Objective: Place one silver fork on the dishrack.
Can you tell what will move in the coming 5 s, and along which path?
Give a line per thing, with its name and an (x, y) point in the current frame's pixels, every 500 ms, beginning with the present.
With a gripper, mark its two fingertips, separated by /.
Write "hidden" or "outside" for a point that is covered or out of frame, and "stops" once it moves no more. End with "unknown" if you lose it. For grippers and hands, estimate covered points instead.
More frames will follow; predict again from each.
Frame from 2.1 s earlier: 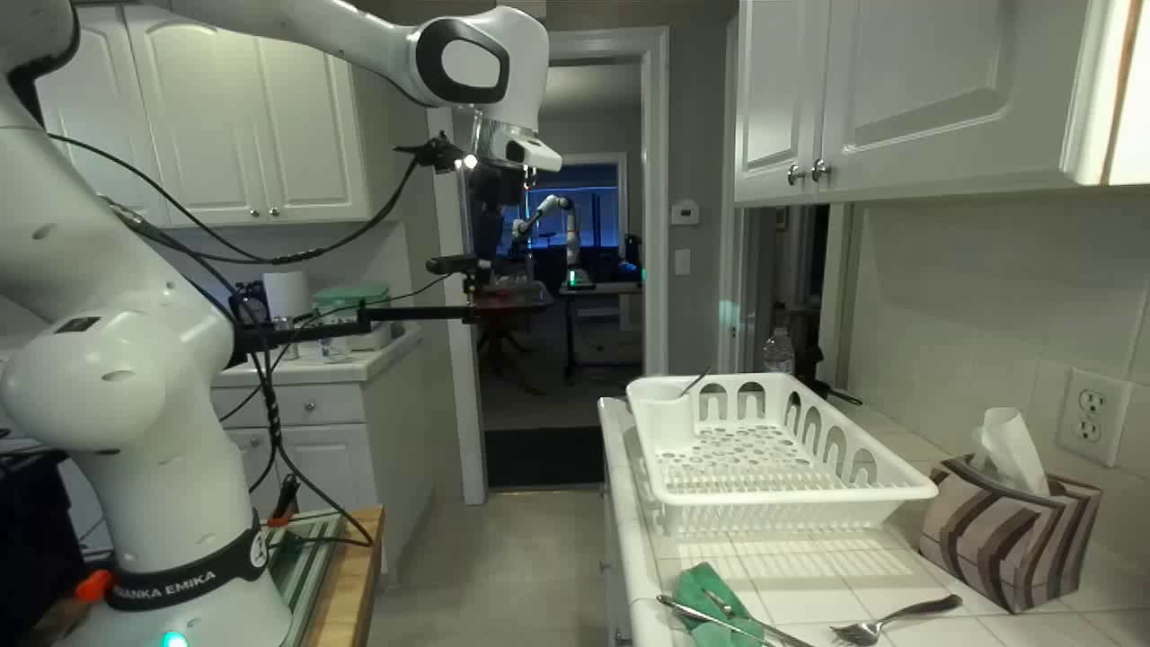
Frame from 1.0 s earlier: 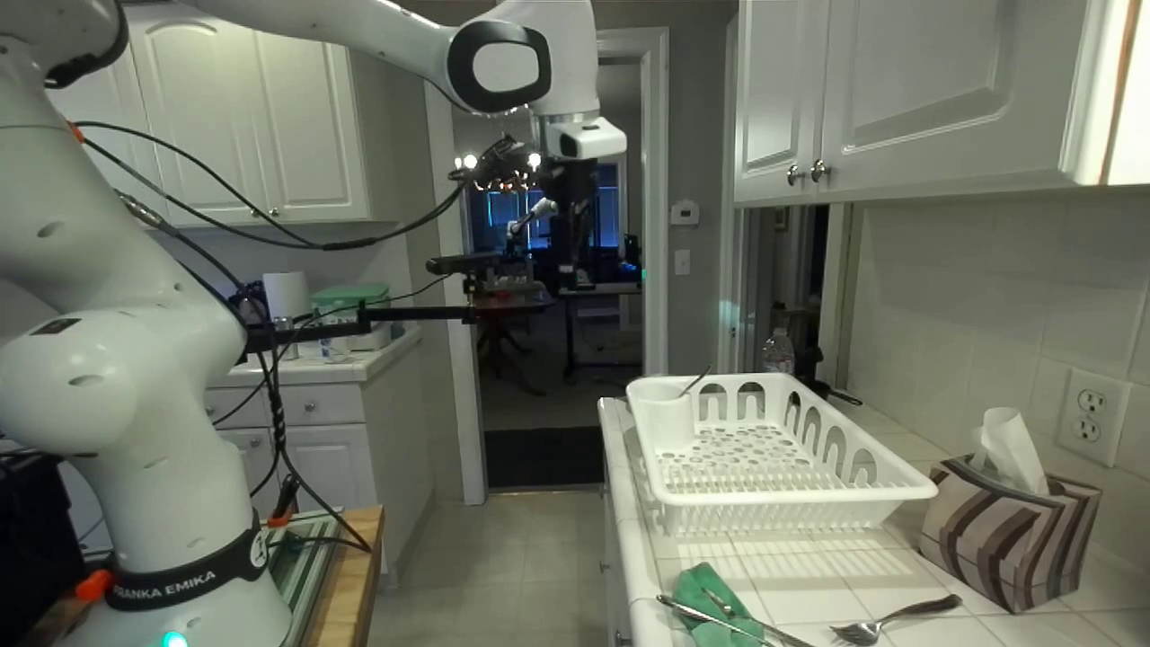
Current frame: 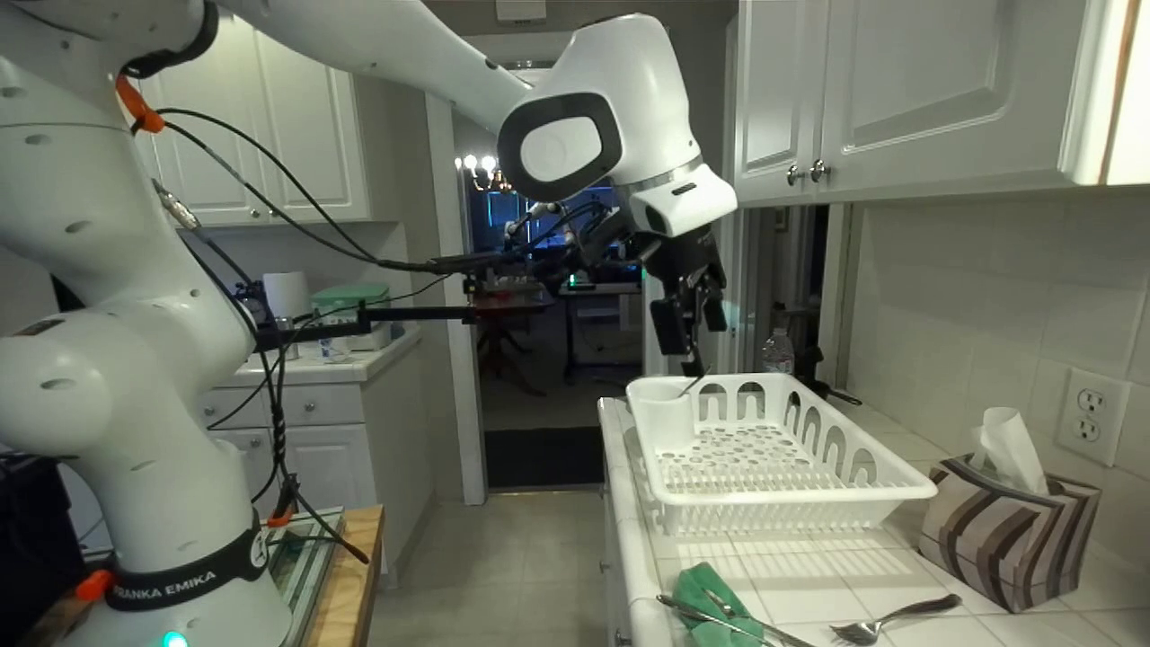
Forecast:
gripper: (698, 375)/(720, 333) (710, 417)/(719, 375) (715, 422)/(724, 379) (803, 470)/(795, 421) (883, 532)/(836, 477) (934, 593)/(867, 530) (902, 568)/(833, 513) (909, 591)/(830, 534) (877, 621)/(804, 560) (874, 636)/(801, 574) (879, 638)/(806, 577)

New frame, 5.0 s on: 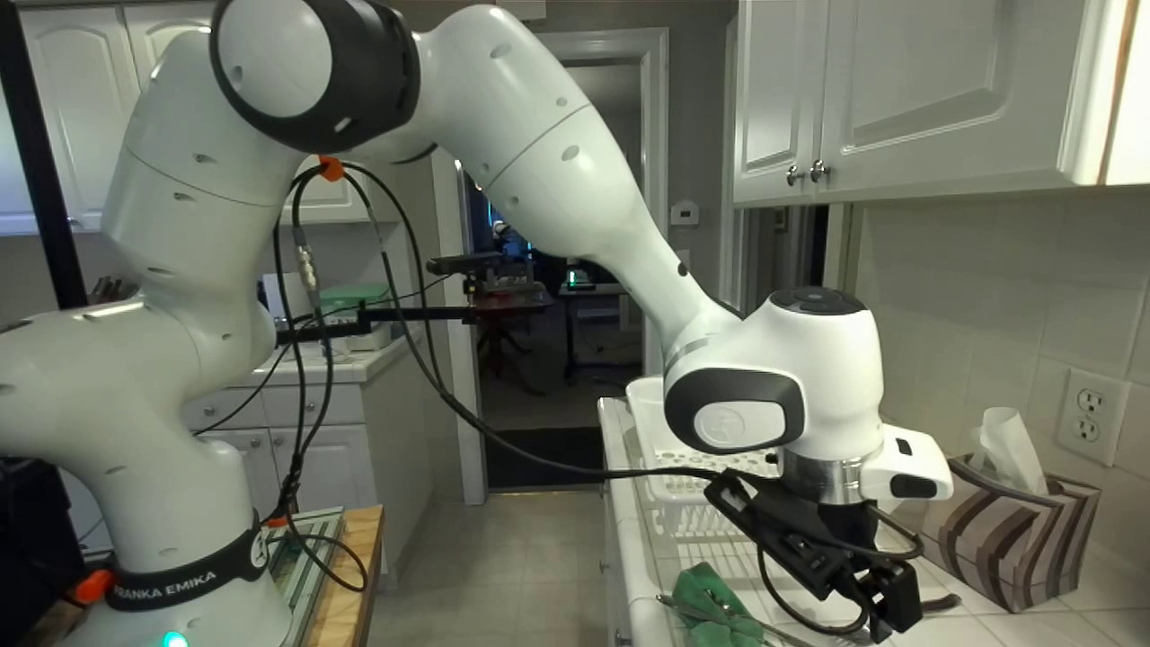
silver fork: (893, 620) (893, 620) (893, 620) (893, 620) (893, 620) (893, 618) (889, 609) (874, 588) (861, 584) hidden hidden
gripper: (879, 638)/(806, 577) (884, 643)/(812, 581) (886, 640)/(814, 579) outside/(812, 591) outside/(823, 612) (854, 645)/(835, 628) (847, 632)/(829, 615) (850, 583)/(830, 567) (861, 546)/(836, 534) (845, 551)/(821, 539) (887, 597)/(830, 565)

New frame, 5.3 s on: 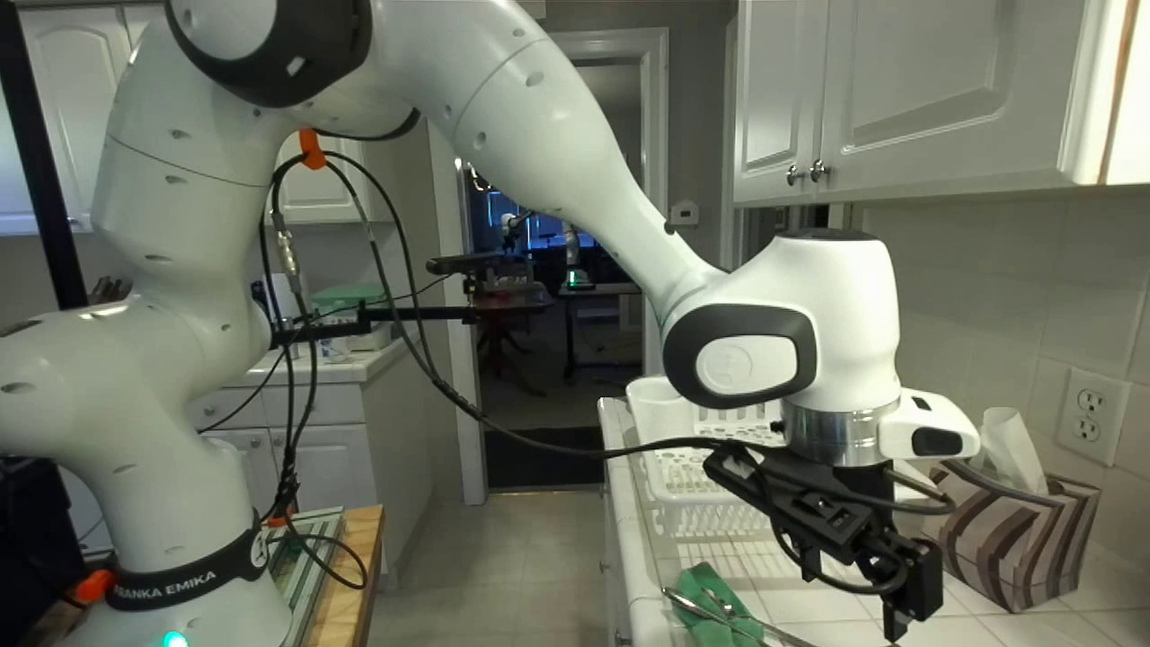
silver fork: hidden hidden hidden hidden hidden (865, 612) (881, 514) (843, 399) (796, 365) (796, 365) (801, 356)
gripper: (893, 636)/(817, 582) outside/(816, 597) outside/(819, 615) outside/(841, 642) outside/(863, 638) (913, 628)/(902, 615) (943, 513)/(932, 502) (889, 393)/(880, 386) (832, 357)/(824, 352) stops

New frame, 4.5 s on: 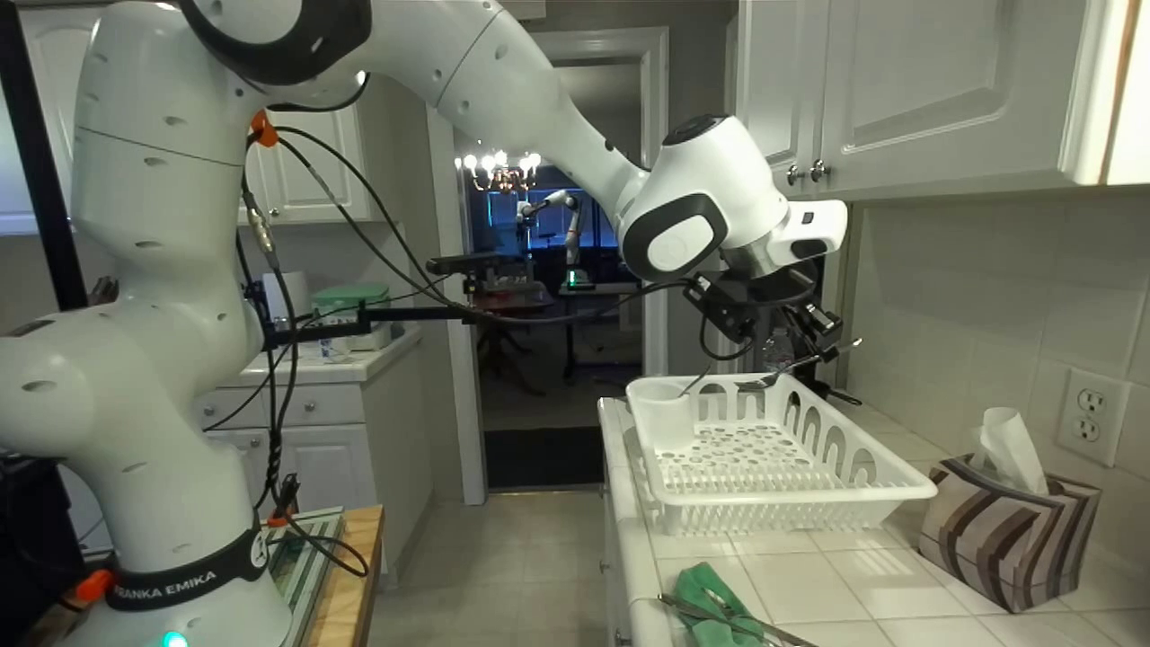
silver fork: (796, 365) (802, 356) (802, 346) (761, 335) (740, 328) (724, 332) (709, 339) (699, 350) (694, 360) (686, 369) (683, 373)
gripper: (831, 358)/(824, 353) (835, 356)/(827, 352) (828, 338)/(821, 335) (781, 328)/(775, 324) (761, 317)/(756, 315) (744, 315)/(739, 313) (728, 327)/(723, 325) (714, 338)/(709, 336) (713, 348)/(708, 346) (703, 355)/(697, 353) (702, 358)/(697, 356)

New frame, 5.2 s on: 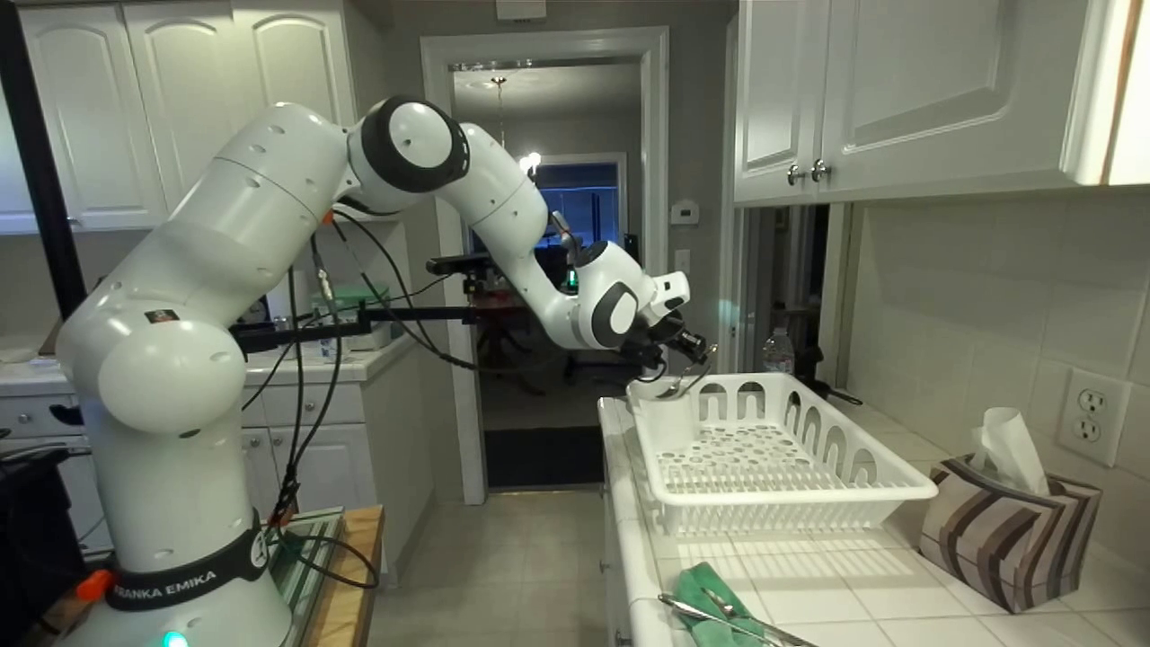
gripper: (702, 360)/(697, 358) (699, 363)/(694, 361) (695, 369)/(687, 367) (699, 373)/(675, 366) (696, 371)/(664, 363) (709, 361)/(675, 355) (710, 365)/(675, 360) (706, 373)/(679, 369) (693, 373)/(685, 372) (695, 368)/(694, 368) (697, 369)/(697, 369)

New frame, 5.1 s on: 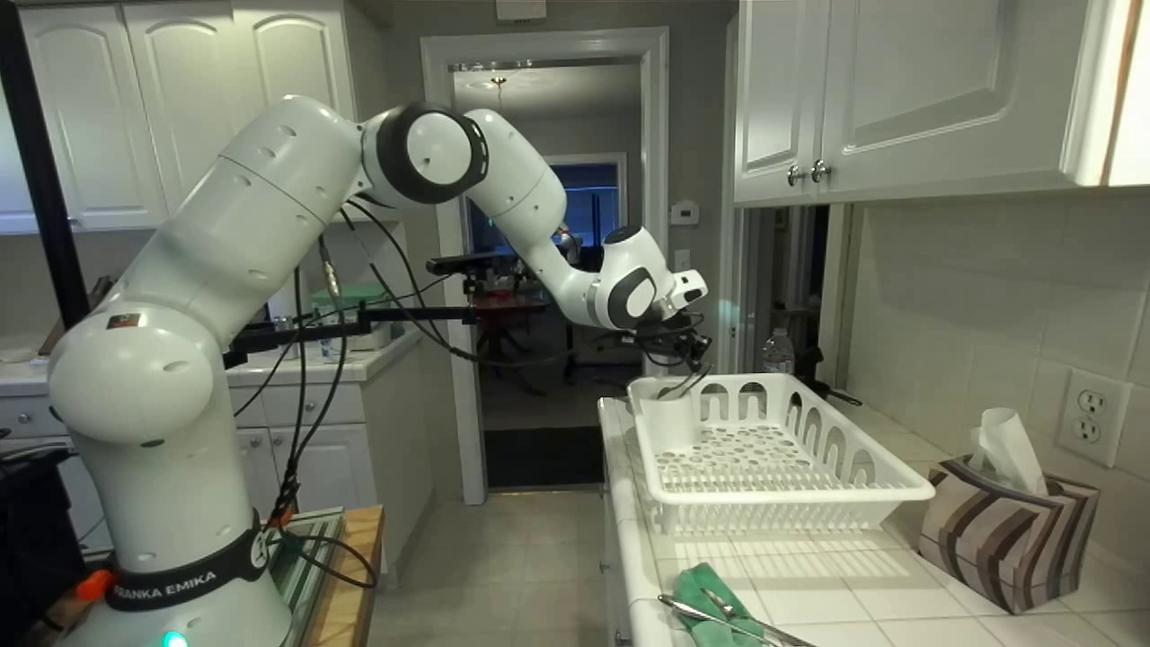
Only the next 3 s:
gripper: (697, 368)/(696, 367) (694, 367)/(693, 367) (688, 367)/(688, 367) (703, 348)/(691, 346) (732, 331)/(704, 328) (703, 319)/(676, 313) (701, 306)/(678, 297)

